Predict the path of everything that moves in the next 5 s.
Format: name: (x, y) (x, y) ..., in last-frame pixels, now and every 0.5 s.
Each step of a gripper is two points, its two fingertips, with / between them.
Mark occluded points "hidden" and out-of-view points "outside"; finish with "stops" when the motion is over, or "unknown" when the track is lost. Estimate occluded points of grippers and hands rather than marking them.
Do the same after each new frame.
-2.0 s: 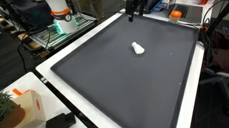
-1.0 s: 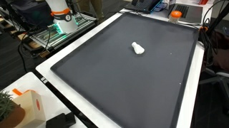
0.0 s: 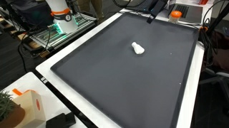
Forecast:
gripper: (148, 23)/(153, 18) (144, 39)/(149, 33) (145, 44)/(150, 37) (146, 46)/(150, 39) (146, 46)/(151, 39) (147, 45)/(151, 38) (147, 39)/(150, 31) (143, 37)/(147, 29) (142, 38)/(146, 31) (140, 47)/(145, 39) (134, 42)/(140, 34)

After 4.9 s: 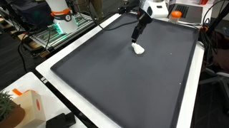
gripper: (134, 42)/(139, 34) (134, 44)/(140, 35) (133, 46)/(138, 37) (133, 43)/(138, 34) (134, 44)/(139, 35) (132, 43)/(136, 33) (128, 42)/(132, 32) (132, 42)/(136, 32) (135, 47)/(139, 37) (137, 49)/(142, 39) (140, 47)/(144, 37)

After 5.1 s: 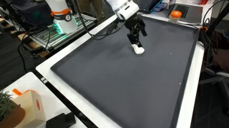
gripper: (141, 46)/(145, 36) (139, 50)/(142, 40) (140, 51)/(142, 41) (142, 50)/(142, 41) (142, 49)/(142, 40) (144, 47)/(144, 37) (144, 43)/(144, 34) (149, 31)/(148, 21) (142, 29)/(143, 21) (128, 28)/(130, 18) (125, 26)/(128, 16)

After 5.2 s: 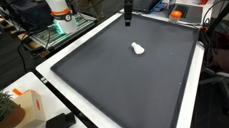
gripper: (128, 26)/(128, 16) (133, 27)/(126, 18) (135, 27)/(124, 20) (133, 39)/(122, 31) (135, 43)/(125, 36) (135, 45)/(125, 37) (137, 48)/(129, 40) (137, 50)/(129, 42) (139, 49)/(131, 43) (139, 50)/(133, 45) (137, 49)/(135, 47)

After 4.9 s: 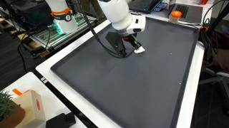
crumpled white cloth: (138, 48) (137, 47) (135, 46) (133, 45) (133, 47) stops
gripper: (137, 49)/(135, 47) (131, 46)/(130, 45) (129, 43)/(126, 41) (132, 44)/(123, 38) (134, 51)/(124, 45) (134, 49)/(123, 43) (119, 32)/(111, 22) (116, 22)/(111, 12) (114, 26)/(112, 17) (104, 24)/(107, 19) (107, 20)/(112, 15)

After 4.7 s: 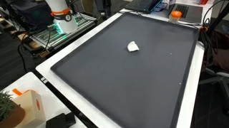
gripper: (106, 21)/(109, 16) (114, 21)/(119, 15) (124, 29)/(131, 22) (126, 32)/(132, 26) (142, 28)/(146, 22) (142, 36)/(145, 30) (141, 40)/(144, 35) (142, 42)/(145, 37) (141, 45)/(143, 39) (141, 48)/(143, 42) (141, 49)/(143, 43)

